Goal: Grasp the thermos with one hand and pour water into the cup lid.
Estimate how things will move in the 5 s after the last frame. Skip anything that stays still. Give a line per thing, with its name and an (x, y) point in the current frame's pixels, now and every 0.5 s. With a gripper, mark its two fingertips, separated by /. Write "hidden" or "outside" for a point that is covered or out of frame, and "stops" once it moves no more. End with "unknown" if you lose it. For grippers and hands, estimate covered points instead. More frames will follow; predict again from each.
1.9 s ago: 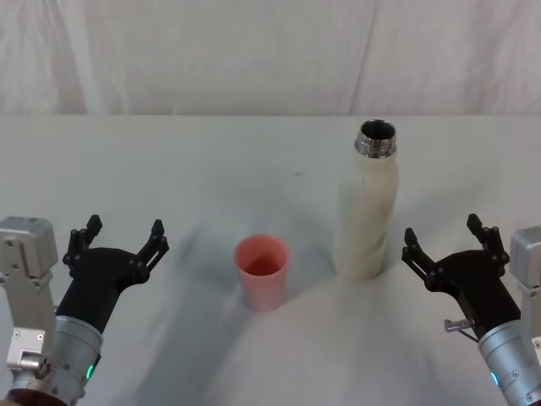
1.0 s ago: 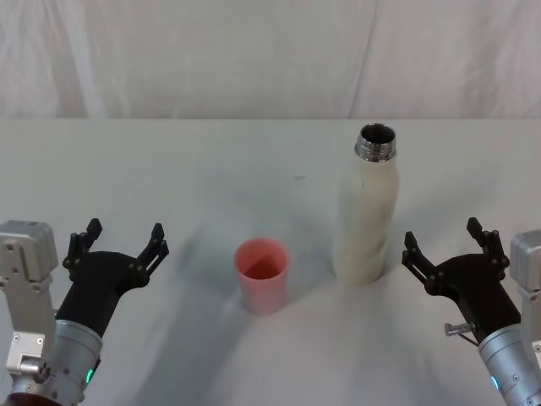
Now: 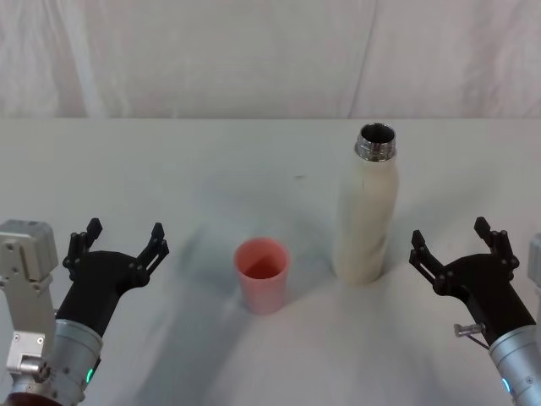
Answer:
cream thermos bottle: (367, 205) (367, 205) (367, 205) (367, 205) (367, 205) (367, 205) (367, 205) (367, 205) (367, 205) (369, 200) (379, 191)
robot's right gripper: (415, 227)/(475, 215) (397, 233)/(454, 218) (368, 235)/(421, 218) (348, 234)/(400, 215) (342, 224)/(393, 205) (340, 215)/(390, 197) (335, 208)/(385, 191) (334, 207)/(384, 190) (335, 206)/(383, 190) (338, 202)/(385, 185) (349, 193)/(397, 176)

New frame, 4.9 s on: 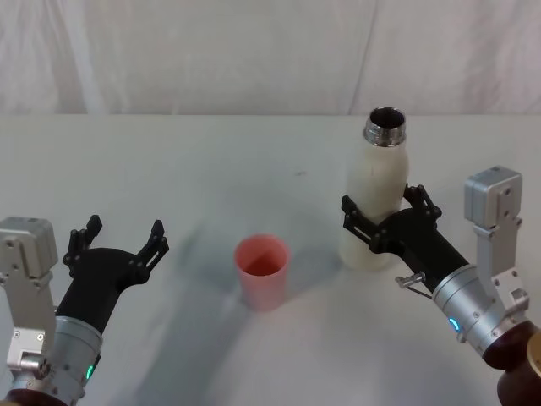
cream thermos bottle: (375, 193) (391, 187) (390, 189) (384, 189) (377, 186) (363, 185) (350, 193) (342, 203) (341, 212) (344, 217) (353, 215)
robot's right gripper: (345, 195)/(393, 177) (360, 190)/(408, 171) (358, 194)/(407, 168) (351, 198)/(398, 165) (346, 199)/(390, 158) (329, 206)/(367, 159) (322, 217)/(354, 167) (315, 231)/(341, 180) (313, 240)/(334, 189) (320, 242)/(337, 192) (328, 238)/(343, 188)

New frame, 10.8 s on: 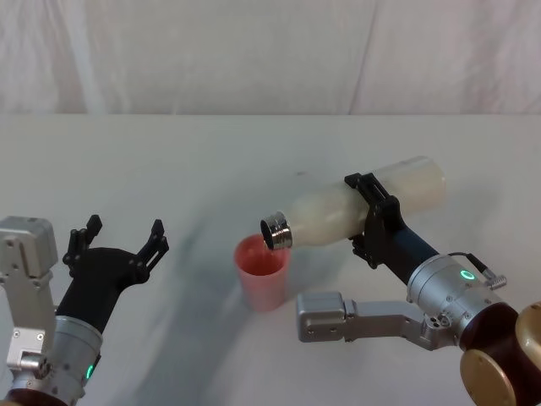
robot's right gripper: (336, 234)/(340, 186) (336, 234)/(340, 186) (336, 234)/(340, 186) (336, 234)/(340, 186) (336, 234)/(340, 186) (338, 232)/(340, 184) (338, 229)/(340, 181) (339, 228)/(341, 181) (338, 227)/(341, 180) (336, 228)/(343, 180) (330, 225)/(346, 176)

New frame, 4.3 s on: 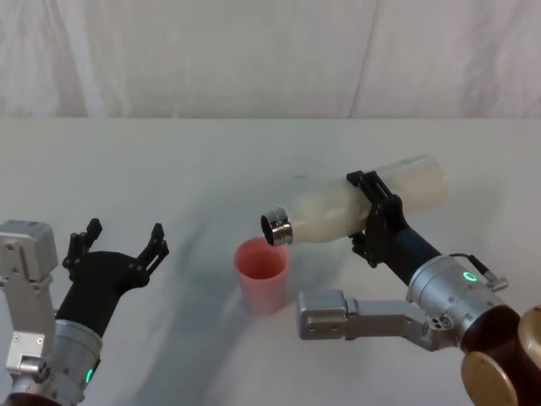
cream thermos bottle: (358, 201) (357, 201) (358, 199) (363, 196) (372, 194) (378, 193) (383, 192) (389, 195) (395, 201) (399, 202) (402, 204)
robot's right gripper: (336, 227)/(342, 180) (332, 226)/(345, 177) (329, 222)/(354, 173) (334, 217)/(371, 171) (339, 212)/(383, 170) (344, 208)/(392, 170) (344, 206)/(393, 169) (354, 204)/(406, 174) (365, 207)/(417, 184) (367, 206)/(419, 187) (371, 202)/(422, 185)

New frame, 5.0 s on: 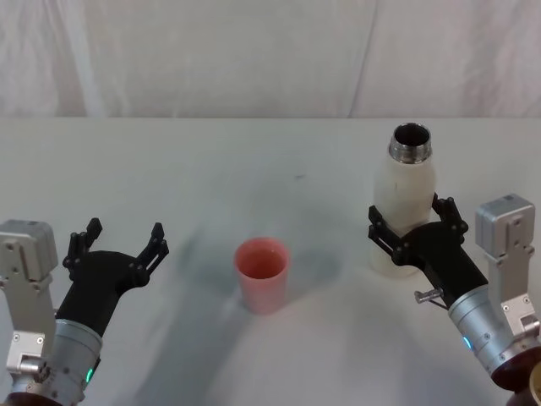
cream thermos bottle: (402, 204) (404, 195) (404, 189) stops
robot's right gripper: (371, 202)/(422, 185) (372, 196)/(422, 181) (372, 188)/(422, 174) (373, 185)/(423, 172) (372, 185)/(423, 172) (372, 186)/(424, 172) (375, 191)/(427, 178) (380, 199)/(432, 185) (376, 216)/(429, 198) (365, 237)/(418, 216) (365, 250)/(418, 229)

